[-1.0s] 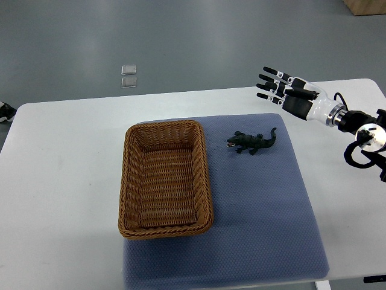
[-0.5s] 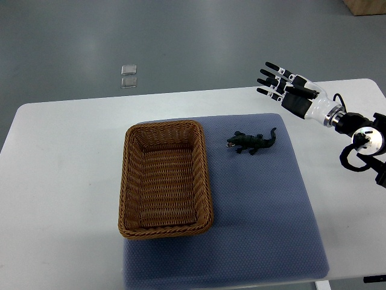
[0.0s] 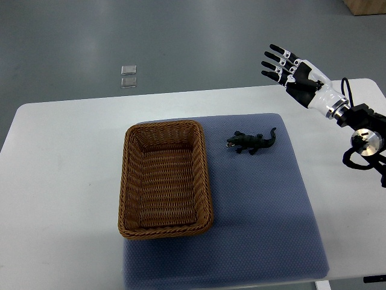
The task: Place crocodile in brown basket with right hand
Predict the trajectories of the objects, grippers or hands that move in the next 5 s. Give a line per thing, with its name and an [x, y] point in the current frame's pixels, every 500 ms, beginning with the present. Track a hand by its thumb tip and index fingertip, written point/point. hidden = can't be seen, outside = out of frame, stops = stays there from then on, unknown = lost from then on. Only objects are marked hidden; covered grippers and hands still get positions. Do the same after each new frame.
dark green toy crocodile: [252, 141] [252, 141] [252, 141] [252, 141] [252, 141] [252, 141] [252, 140] [251, 131] [236, 114] [196, 114] [164, 155]
white and black five-fingered robot hand: [288, 85]/[270, 46] [243, 108]/[232, 68] [261, 138]/[229, 115] [264, 145]/[229, 130] [265, 147]/[231, 134] [266, 147]/[233, 134] [266, 146]/[235, 133] [265, 137]/[234, 122] [252, 120]/[223, 104] [213, 119]/[180, 105] [182, 153]/[139, 148]

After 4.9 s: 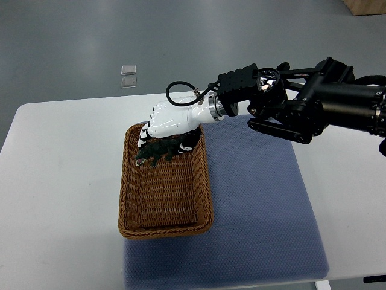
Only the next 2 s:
dark green toy crocodile: [162, 149] [172, 179] stops
white and black five-fingered robot hand: [182, 150]/[139, 146] [185, 162]/[137, 156] [193, 127]/[165, 95] [225, 102]/[205, 61] [264, 96]/[240, 66]

